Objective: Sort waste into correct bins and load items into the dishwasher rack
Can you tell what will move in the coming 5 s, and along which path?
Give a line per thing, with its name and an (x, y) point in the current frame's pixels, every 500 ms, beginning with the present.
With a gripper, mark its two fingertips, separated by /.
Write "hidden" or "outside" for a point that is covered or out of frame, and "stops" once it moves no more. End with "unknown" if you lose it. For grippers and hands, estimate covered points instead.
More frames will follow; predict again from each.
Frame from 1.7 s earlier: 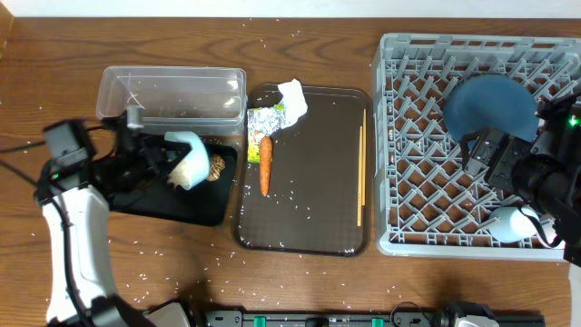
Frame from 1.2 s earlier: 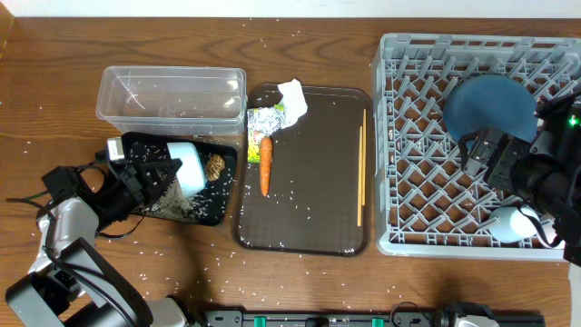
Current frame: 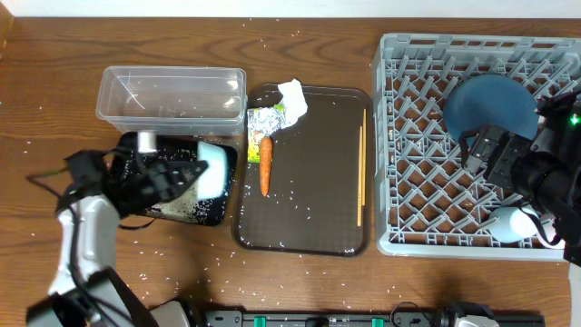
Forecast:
light blue bowl: (212, 171) (249, 182) (287, 193) (280, 215) (275, 216) (271, 216) (246, 196) (201, 168) (182, 165) (184, 172) (185, 171)
robot's left gripper: (208, 165)/(208, 164) (276, 196)/(276, 196) (287, 223)/(289, 224) (271, 225)/(282, 231) (280, 219)/(299, 232) (291, 239)/(293, 241) (288, 198)/(289, 199) (198, 147)/(199, 146) (182, 161)/(182, 161) (184, 163)/(184, 162) (186, 164)/(186, 164)

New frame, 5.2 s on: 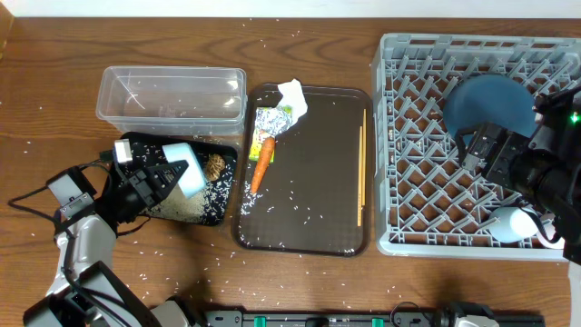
light blue bowl: (184, 170) (187, 170) (192, 153) (191, 150) (191, 146) (215, 135) (287, 120) (394, 89) (435, 124) (416, 114) (411, 123)
robot's left gripper: (185, 163)/(185, 162) (187, 162)/(187, 162) (192, 147)/(192, 147) (201, 142)/(201, 142) (193, 146)/(193, 146) (211, 134)/(212, 134) (289, 110)/(289, 110) (399, 80)/(399, 79) (441, 114)/(441, 114) (414, 101)/(423, 92) (376, 105)/(389, 89)
robot's right gripper: (459, 136)/(511, 155) (459, 136)/(510, 155) (458, 137)/(510, 157) (457, 142)/(509, 161) (456, 145)/(509, 163) (457, 139)/(510, 156) (457, 141)/(510, 158) (456, 144)/(509, 162) (455, 151)/(508, 169) (454, 155)/(507, 172) (454, 157)/(507, 175)

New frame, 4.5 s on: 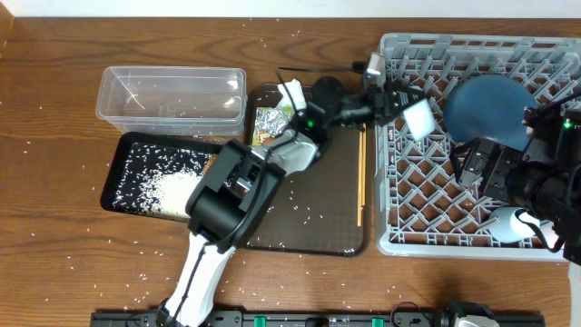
light blue bowl: (416, 114) (411, 123) (406, 132) stops
orange carrot: hidden hidden (262, 163) (262, 163) (262, 163) (262, 163) (265, 167) (251, 175) (197, 186) (187, 202) (187, 205)
yellow and silver foil wrapper: (269, 132) (269, 132) (269, 132) (269, 132) hidden hidden hidden (266, 141) (264, 145) stops
robot's left gripper: (414, 101)/(423, 92) (376, 105)/(389, 89) (317, 53)/(322, 42) (244, 11)/outside (247, 128)/(292, 133) (249, 157)/(282, 167) (261, 171)/(272, 175) (251, 184)/(255, 185) (193, 183)/(197, 181) (176, 196)/(207, 167) (244, 127)/(284, 131)

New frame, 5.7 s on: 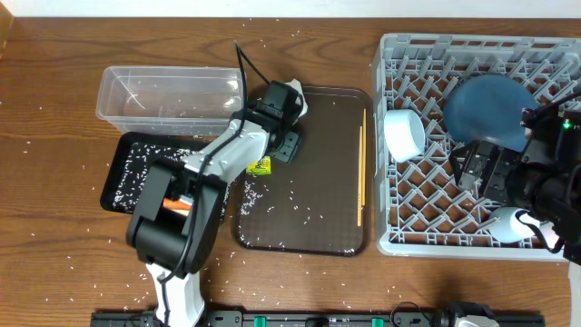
yellow and silver foil wrapper: (263, 146) (259, 154) (210, 161) (183, 183) (180, 178) (183, 184) (183, 184) (183, 184) (183, 184) (183, 184) hidden
crumpled white napkin: (290, 104) (290, 105) (290, 105) (290, 105) (290, 105) (290, 105) (268, 109) (244, 112) (219, 116) stops
robot's left gripper: (265, 139)/(288, 149) (275, 157)/(275, 158) (218, 151)/(220, 151) (212, 135)/(243, 128) (275, 85)/(306, 94) (281, 105)/(305, 113) (290, 109)/(291, 110) (225, 84)/(228, 84) (177, 111)/(222, 110) (157, 198)/(197, 183) (177, 202)/(200, 192)
robot's right gripper: (454, 157)/(507, 174) (453, 158)/(507, 175) (453, 158)/(507, 175) (453, 157)/(507, 174) (454, 157)/(507, 173) (452, 155)/(506, 172) (451, 157)/(504, 174) (450, 158)/(503, 175) (445, 168)/(496, 185) stops

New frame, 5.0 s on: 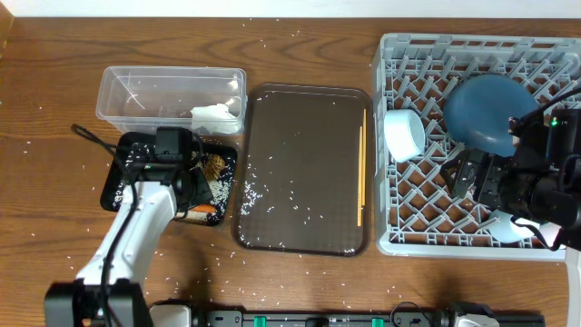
yellow and silver foil wrapper: hidden (189, 193) (189, 160) (190, 128) (191, 96) stops
wooden chopstick: (360, 176) (360, 176) (360, 176) (360, 176) (360, 176) (357, 176) (355, 176) (347, 175) (342, 174) (337, 174) (337, 174)
wooden chopstick: (364, 157) (364, 157) (364, 157) (364, 157) (364, 157) (362, 157) (361, 156) (354, 156) stops
robot's left gripper: (178, 202)/(200, 192) (188, 201)/(189, 201) (174, 150)/(175, 150) (174, 104)/(193, 88) (170, 125)/(198, 114) (177, 169)/(211, 166) (178, 174)/(224, 169) stops
robot's right gripper: (444, 170)/(496, 188) (444, 170)/(496, 188) (445, 169)/(496, 187) (445, 170)/(496, 187) (437, 161)/(487, 175) (325, 147)/(369, 145) (327, 165)/(359, 167) (322, 171)/(351, 174) (318, 175)/(345, 176) (310, 173)/(336, 174) (317, 169)/(338, 170)

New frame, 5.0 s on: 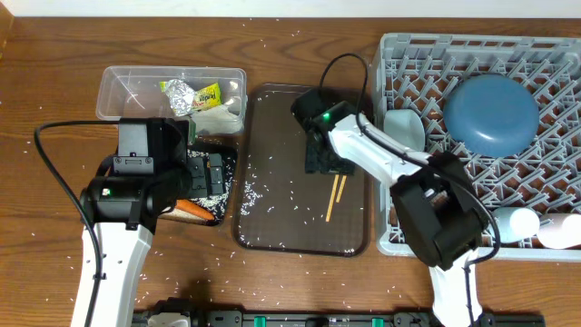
wooden chopstick: (337, 174) (330, 175) (382, 155) (454, 136) (436, 159) stops
wooden chopstick: (350, 156) (350, 156) (350, 156) (350, 156) (350, 156) (350, 156) (350, 156) (341, 154) (341, 130) (457, 100) (441, 130)
robot's right gripper: (317, 169)/(338, 170) (329, 172)/(329, 172) (372, 125)/(372, 125) (453, 126)/(453, 126) (431, 133)/(454, 132) (346, 139)/(369, 134) (324, 175)/(345, 177) (338, 177)/(338, 177) (343, 145)/(343, 145) (457, 117)/(457, 117) (443, 138)/(463, 139)

